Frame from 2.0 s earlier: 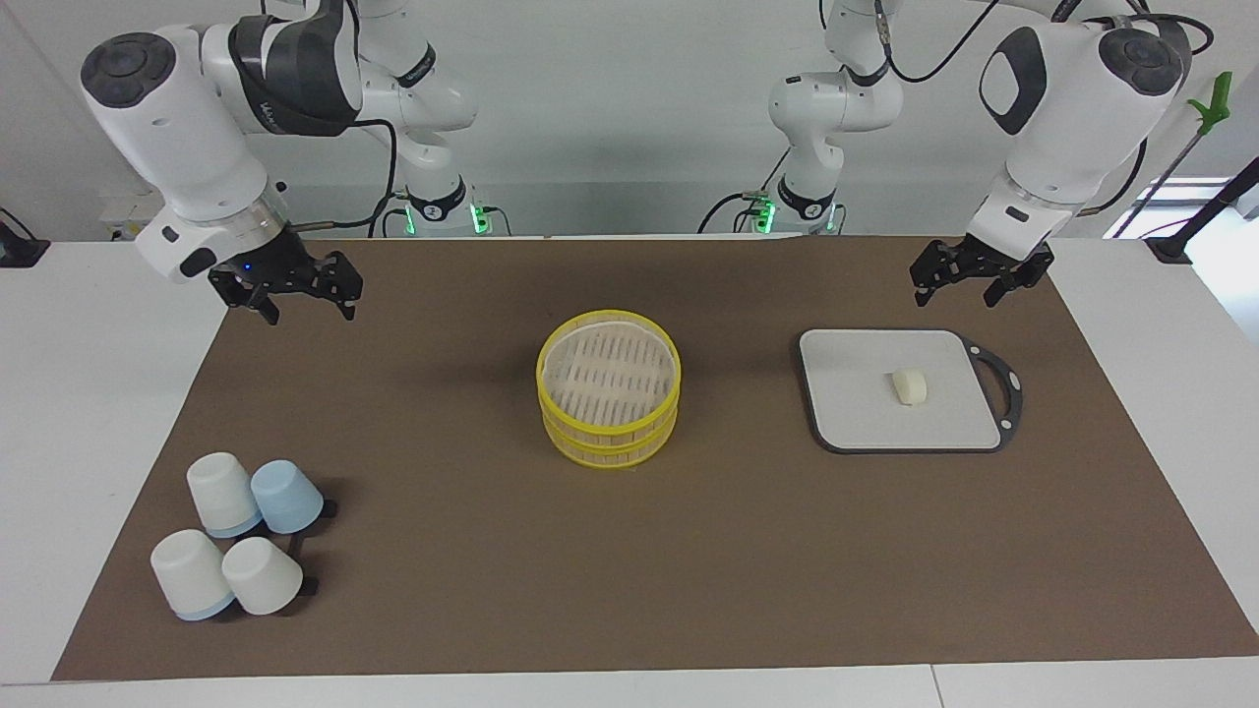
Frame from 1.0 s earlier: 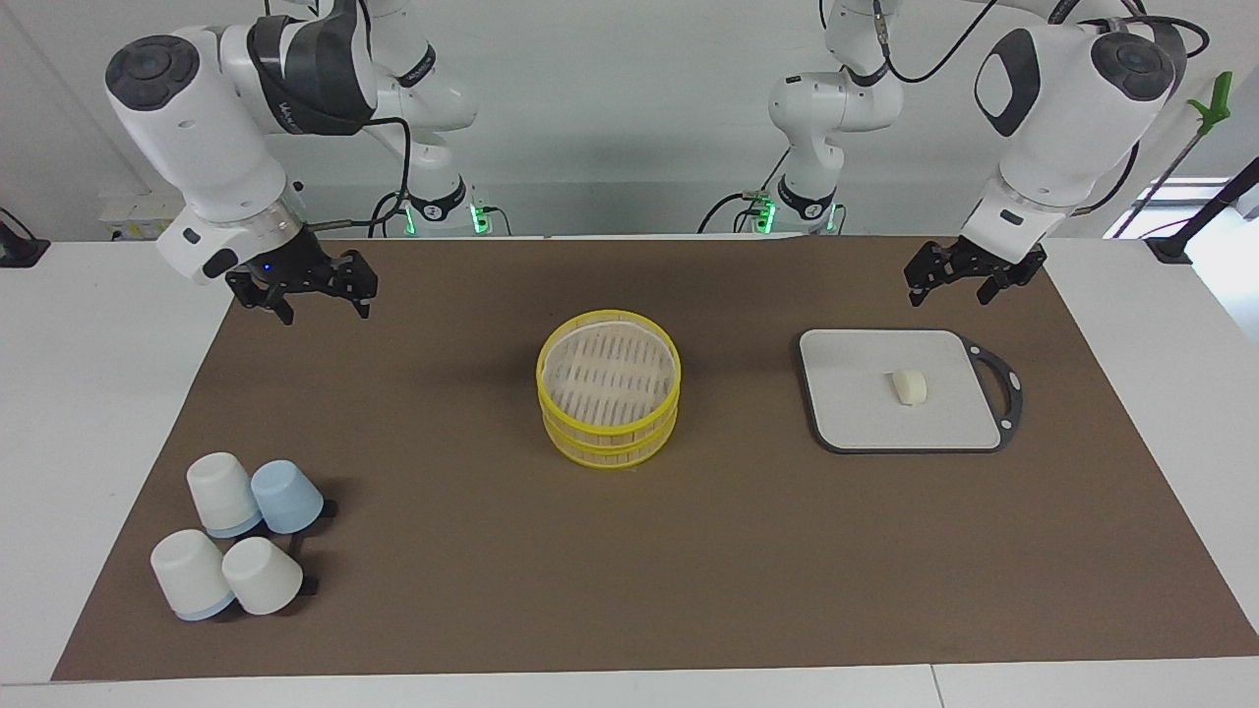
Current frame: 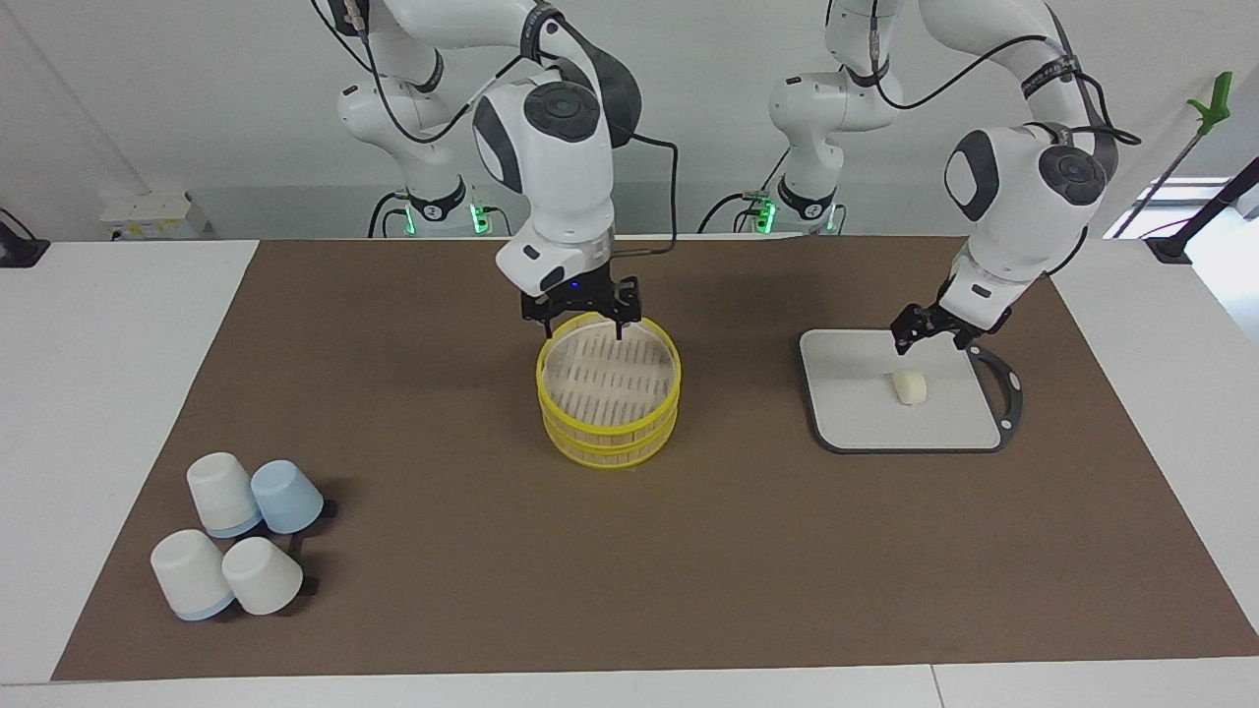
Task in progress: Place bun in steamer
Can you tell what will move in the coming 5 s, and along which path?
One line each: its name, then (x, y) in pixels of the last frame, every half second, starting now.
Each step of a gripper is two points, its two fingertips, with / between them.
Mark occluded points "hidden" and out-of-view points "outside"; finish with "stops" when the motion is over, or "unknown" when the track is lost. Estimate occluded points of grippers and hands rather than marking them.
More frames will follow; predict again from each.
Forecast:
yellow-rimmed bamboo steamer lid: (610, 378) (610, 378) (610, 378) (610, 378) (608, 376) (598, 367) (527, 362) (398, 382) (357, 391) stops
small white bun: (909, 387) (909, 387) (909, 387) (909, 387) (909, 387) (909, 387) (909, 387) (910, 387) (897, 380) (823, 367) (711, 377)
robot's left gripper: (903, 351)/(957, 345) (905, 365)/(956, 357) (898, 376)/(947, 368) (890, 379)/(938, 372) (886, 380)/(933, 373) (887, 382)/(927, 376) (893, 384)/(917, 380) (895, 384)/(917, 381) (886, 374)/(908, 370) (803, 362)/(825, 354) (672, 350)/(694, 341)
robot's right gripper: (551, 335)/(614, 337) (636, 357)/(695, 360) (655, 367)/(713, 368) (650, 371)/(704, 374) (670, 374)/(681, 375) (673, 362)/(678, 362) (603, 342)/(610, 342) (479, 365)/(486, 365) (446, 367)/(453, 367) stops

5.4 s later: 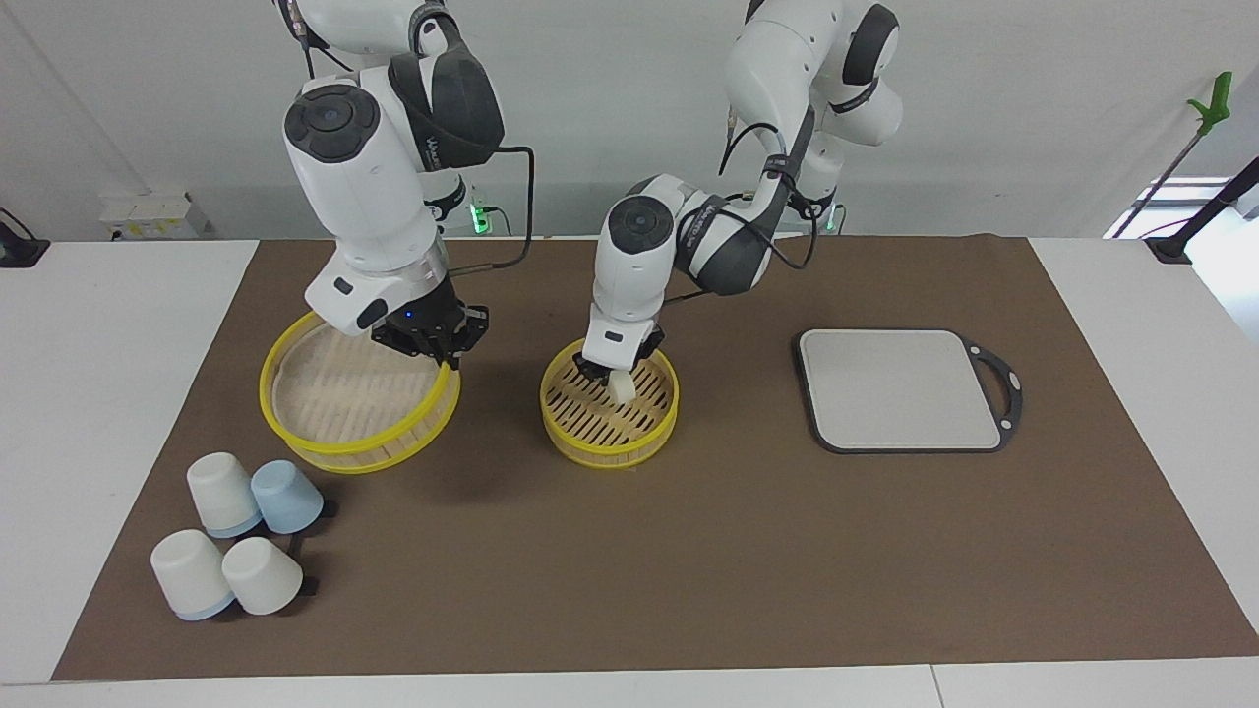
yellow-rimmed bamboo steamer lid: (360, 389) (360, 389) (358, 389) (372, 391) (388, 393) (492, 373) (572, 367) (600, 373) (606, 387) (610, 384) (616, 374)
robot's left gripper: (602, 384)/(624, 375) (602, 396)/(624, 385) (596, 390)/(619, 380) (591, 395)/(634, 375) (662, 398)/(707, 368) (805, 370)/(854, 345) (864, 344)/(915, 325) (902, 335)/(954, 322) (919, 322)/(971, 311) (916, 301)/(970, 295) (920, 300)/(977, 294)
robot's right gripper: (446, 366)/(453, 365) (446, 365)/(453, 365) (444, 366)/(451, 365) (442, 368)/(449, 367) (475, 369)/(481, 368) (573, 362)/(579, 362) (646, 369)/(651, 370) (669, 378)/(675, 379) (673, 392)/(678, 393) (675, 389)/(680, 389) (682, 380)/(687, 380)

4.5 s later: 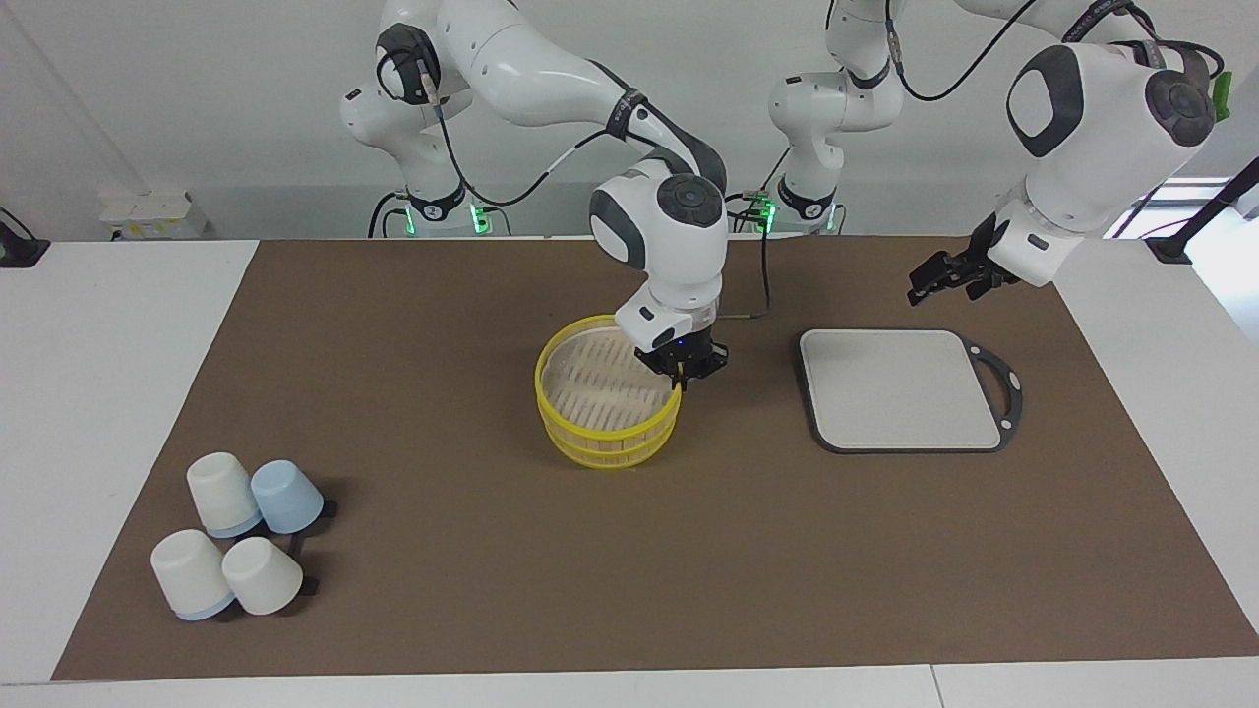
robot's left gripper: (916, 301)/(970, 295) (920, 300)/(977, 295) (927, 304)/(986, 300) (927, 283)/(986, 281) (926, 282)/(986, 279) (926, 283)/(986, 281) (926, 283)/(986, 281) (934, 291)/(995, 289) stops
robot's right gripper: (676, 387)/(682, 388) (681, 379)/(686, 380) (676, 381)/(681, 382) (675, 383)/(680, 384) (664, 380)/(694, 383) (608, 350)/(672, 352) (408, 337)/(479, 325) (305, 298)/(375, 296) (287, 300)/(356, 300) stops

